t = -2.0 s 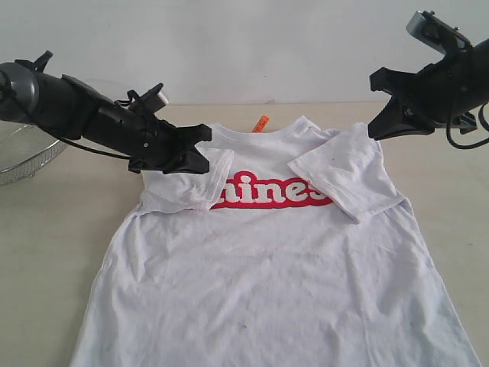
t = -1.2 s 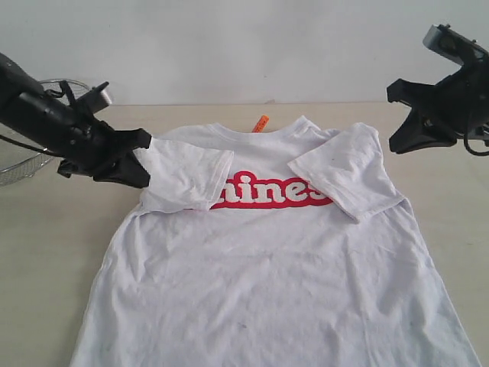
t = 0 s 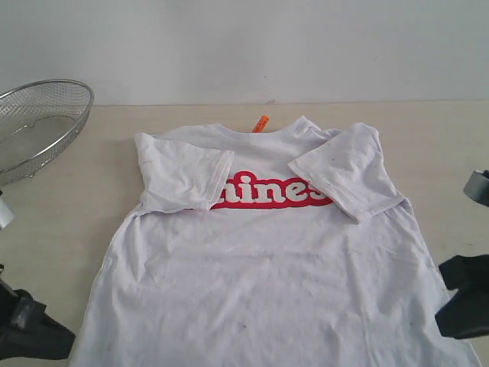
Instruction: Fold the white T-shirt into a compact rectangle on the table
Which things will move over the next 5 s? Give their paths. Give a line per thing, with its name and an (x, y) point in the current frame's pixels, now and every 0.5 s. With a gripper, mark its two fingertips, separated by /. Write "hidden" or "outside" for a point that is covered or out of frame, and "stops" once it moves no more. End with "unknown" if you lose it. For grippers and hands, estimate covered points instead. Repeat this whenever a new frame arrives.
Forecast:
white T-shirt: (273, 255) (273, 255) (273, 255) (273, 255) (273, 255) (273, 255) (273, 255) (273, 255) (272, 254) (271, 254) (269, 245)
robot's left gripper: (72, 350)/(75, 350) (57, 354)/(76, 352) outside outside outside outside outside outside outside outside (122, 353)/(125, 351)
robot's right gripper: (441, 330)/(450, 332) (439, 348)/outside outside outside outside outside outside outside outside outside outside

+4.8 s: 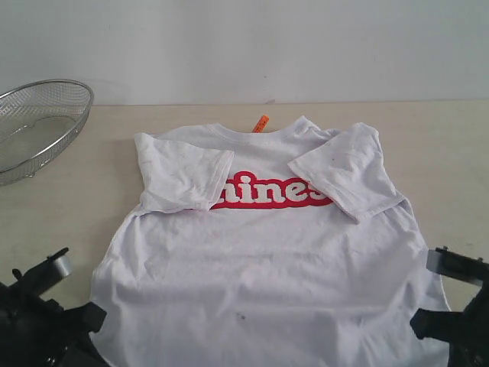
white T-shirt: (270, 252) (266, 230) (263, 209) (263, 201) (263, 195) (264, 192) stops
robot's left gripper: outside (133, 274)/(135, 272) (145, 195)/(147, 194) (144, 156)/(146, 155) (150, 128)/(153, 126) (153, 121)/(155, 120) (151, 118)/(153, 116) (163, 137)/(165, 136) (176, 176)/(178, 175) (175, 187)/(178, 186) (175, 187)/(177, 186)
robot's right gripper: outside (409, 294)/(410, 295) (392, 193)/(393, 193) (378, 168)/(379, 169) (372, 131)/(373, 131) (369, 124)/(370, 125) (359, 106)/(360, 106) (395, 125)/(409, 133) (401, 171)/(421, 181) (385, 176)/(403, 187) (391, 171)/(392, 171)

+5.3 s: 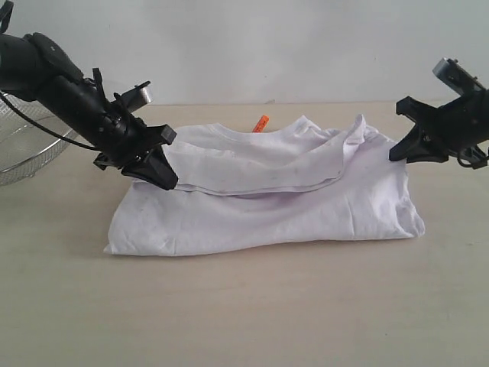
white T-shirt: (264, 188) (264, 190) (264, 190) (265, 191) (267, 192) (273, 195) stops
robot's left gripper: (175, 186)/(177, 186) (172, 188)/(174, 188) (172, 188)/(174, 188) (172, 189)/(174, 188) (172, 189)/(174, 188) (172, 189)/(174, 188) (174, 181)/(176, 180) (176, 178)/(178, 177) (176, 178)/(178, 177) (164, 174)/(166, 173) (164, 183)/(166, 182)
robot's right gripper: (393, 157)/(394, 157) (390, 166)/(415, 179) (399, 214)/(417, 224) (395, 230)/(417, 242) (420, 245)/(423, 246) (438, 248)/(439, 249) (430, 205)/(460, 217) (373, 190)/(373, 190) (363, 90)/(363, 90) (339, 166)/(340, 166) (275, 206)/(276, 206)

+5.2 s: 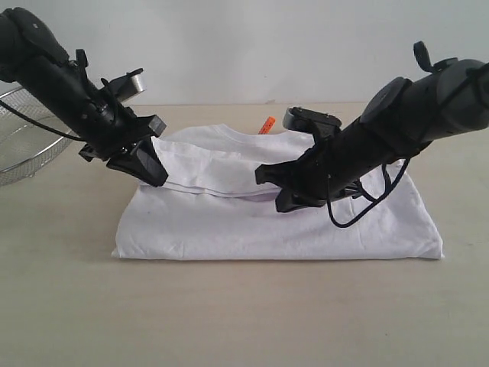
robot's left gripper: (164, 183)/(166, 182) (164, 183)/(166, 182) (163, 170)/(165, 169) (163, 169)/(165, 169) (163, 169)/(165, 168) (163, 172)/(165, 171) (201, 176)/(203, 176) (226, 194)/(228, 194) (202, 168)/(204, 169) (174, 89)/(176, 90) (169, 136)/(171, 137)
robot's right gripper: (276, 207)/(277, 207) (292, 158)/(293, 158) (284, 104)/(285, 105) (359, 143)/(360, 143) (354, 167)/(355, 167) (387, 130)/(387, 130) (358, 105)/(359, 105) (360, 159)/(361, 159) (366, 123)/(367, 123) (364, 130)/(365, 130) (362, 145)/(363, 145)

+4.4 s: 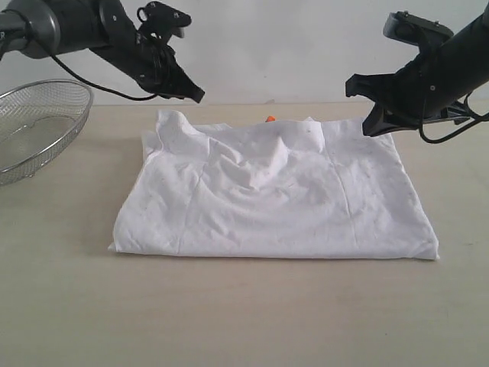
white T-shirt: (272, 190) (268, 190) (264, 189) (259, 189) (253, 188) (251, 187) (251, 187) (251, 187) (250, 187) (251, 191) (269, 193)
robot's left gripper: (182, 93)/(184, 94) (166, 130)/(168, 131) (175, 152)/(177, 152) (136, 153)/(138, 154) (148, 144)/(151, 145) (124, 162)/(126, 163) (134, 129)/(137, 129) (150, 159)/(152, 159) stops
robot's right gripper: (365, 129)/(365, 129) (364, 135)/(365, 135) (365, 160)/(366, 160) (369, 174)/(370, 174) (368, 182)/(369, 182) (384, 186)/(385, 186) (408, 152)/(409, 153) (373, 173)/(392, 194) (346, 178)/(365, 200) (355, 195)/(356, 196) (379, 194)/(380, 195)

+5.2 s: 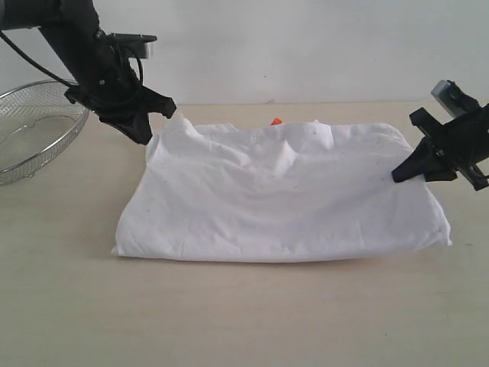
white T-shirt: (280, 192) (271, 194) (243, 195) (224, 195) (214, 195) (206, 196) stops
robot's left gripper: (145, 138)/(148, 138) (138, 111)/(140, 111) (131, 102)/(134, 102) (126, 103)/(129, 103) (125, 103)/(128, 104) (113, 103)/(116, 104) (108, 100)/(111, 100) (118, 101)/(121, 101) (181, 117)/(183, 119) (258, 146)/(260, 147) (243, 162)/(245, 164)
robot's right gripper: (396, 181)/(397, 182) (362, 166)/(363, 167) (281, 165)/(283, 165) (239, 131)/(240, 132) (197, 159)/(198, 159) (170, 157)/(171, 157) (134, 157)/(173, 171) (195, 138)/(197, 138) (328, 158)/(329, 158) (361, 191)/(362, 191) (360, 196)/(360, 196)

